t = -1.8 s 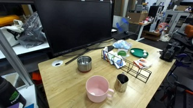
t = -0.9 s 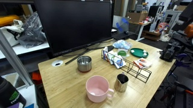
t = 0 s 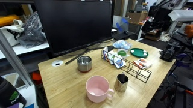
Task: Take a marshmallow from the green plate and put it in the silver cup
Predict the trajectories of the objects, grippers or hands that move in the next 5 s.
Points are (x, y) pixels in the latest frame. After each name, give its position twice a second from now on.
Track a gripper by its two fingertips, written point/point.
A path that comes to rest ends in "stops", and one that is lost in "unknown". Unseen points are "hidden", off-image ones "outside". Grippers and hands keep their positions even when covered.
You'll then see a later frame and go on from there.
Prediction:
gripper: (155, 37)/(143, 37) (155, 37)/(143, 37) (151, 43)/(140, 43) (145, 47)/(134, 45) (144, 47)/(133, 45) (144, 49)/(133, 46) (143, 51)/(134, 48) (141, 52)/(133, 48) (141, 52)/(135, 48) (146, 53)/(142, 49) (147, 53)/(143, 48)

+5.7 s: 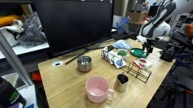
white marshmallow: (145, 55) (144, 54) (143, 54) (143, 54) (144, 54) (145, 53) (146, 52) (143, 49) (138, 49) (136, 50) (134, 51)
white marshmallow: (132, 51) (133, 50) (133, 49) (134, 49) (137, 52) (140, 54) (142, 56) stops
gripper: (148, 55)/(144, 51) (147, 56)/(143, 52) (147, 55)/(144, 52) (146, 55)/(145, 53) (146, 55)/(145, 53) (149, 55)/(148, 54) (149, 53)/(148, 52) (146, 49)/(145, 48) (140, 49)/(139, 48) (138, 50)/(136, 49) (135, 51)/(133, 50)

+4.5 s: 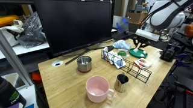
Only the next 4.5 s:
white marshmallow: (136, 50) (134, 51) (133, 51) (128, 53) (125, 61) (123, 68) (124, 73) (123, 75) hidden hidden
gripper: (137, 50)/(136, 49) (135, 51)/(133, 50) (135, 51)/(133, 50) (128, 52)/(126, 52) (125, 60)/(123, 60) (122, 66)/(120, 66) (123, 71)/(121, 71) (123, 73)/(121, 73) (122, 73)/(118, 73) (123, 70)/(114, 70)

